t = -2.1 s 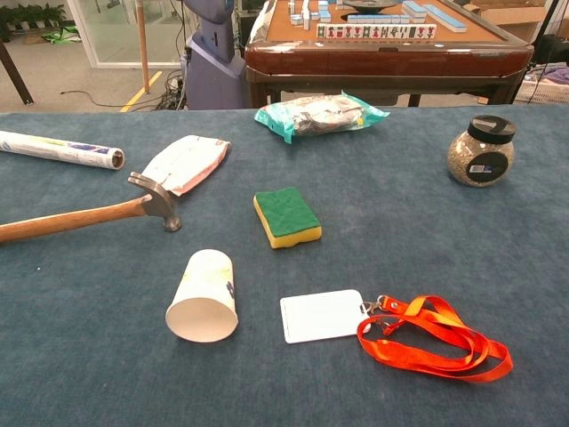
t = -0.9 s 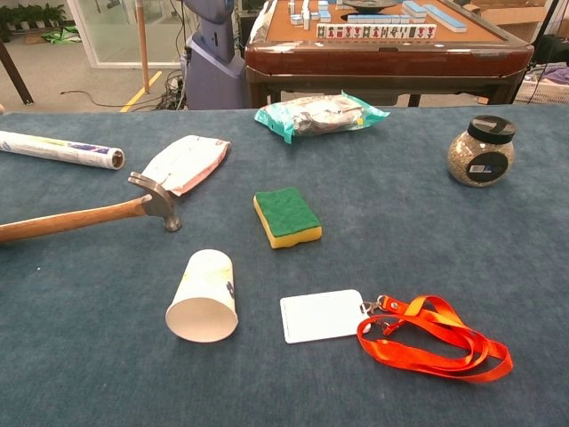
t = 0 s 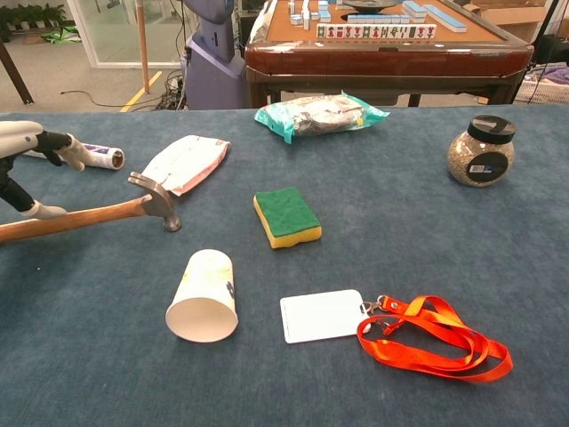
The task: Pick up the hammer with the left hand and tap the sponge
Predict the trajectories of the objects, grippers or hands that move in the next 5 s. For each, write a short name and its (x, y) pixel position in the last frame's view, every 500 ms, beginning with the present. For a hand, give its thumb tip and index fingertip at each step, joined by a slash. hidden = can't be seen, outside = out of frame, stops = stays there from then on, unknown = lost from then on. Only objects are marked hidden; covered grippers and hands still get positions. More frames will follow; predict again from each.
claw hammer with wooden handle: (98, 214) (98, 214) (98, 214) (98, 214) (98, 214) (98, 214) (98, 215) (98, 213) (99, 204) (103, 190) (109, 180)
left robot hand: (67, 213)/(93, 162) (88, 232)/(112, 183) (96, 235)/(116, 191) (100, 230)/(122, 196) (108, 228)/(127, 199) (108, 225)/(125, 202) (108, 221)/(122, 204) (109, 218)/(120, 202) (112, 211)/(121, 194) (120, 198)/(129, 183) (127, 188)/(137, 174)

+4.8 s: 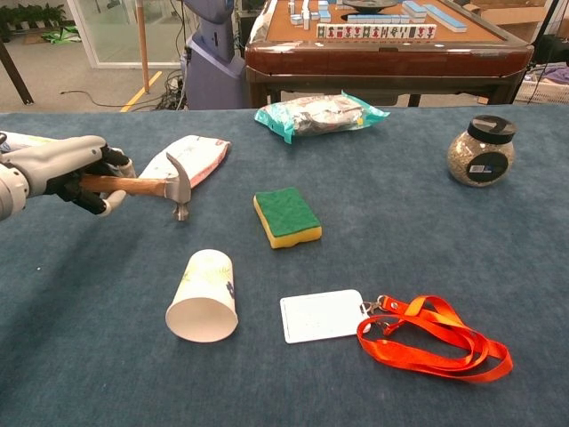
claw hammer with wooden handle: (106, 184) (114, 174) (129, 162) (151, 151) (180, 145) (197, 152) (204, 167) (198, 145) (199, 171) (195, 152) (158, 168)
left robot hand: (124, 192)/(133, 178) (132, 181)/(142, 167) (155, 170)/(168, 155) (183, 160)/(197, 144) (212, 154)/(225, 138) (230, 162)/(242, 147) (236, 180)/(248, 165) (233, 155)/(244, 138) (231, 183)/(244, 168) (225, 161)/(236, 144) (189, 179)/(202, 162)

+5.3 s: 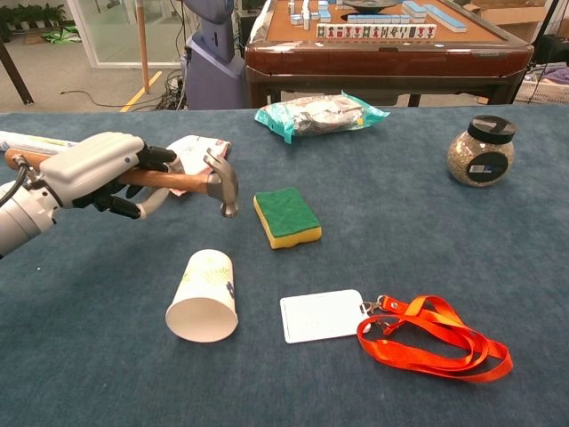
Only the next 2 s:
claw hammer with wooden handle: (136, 177) (115, 184) (128, 207) stops
left robot hand: (167, 189)/(181, 173) (147, 200)/(161, 184) (98, 187)/(126, 156) (47, 174)/(73, 146) outside

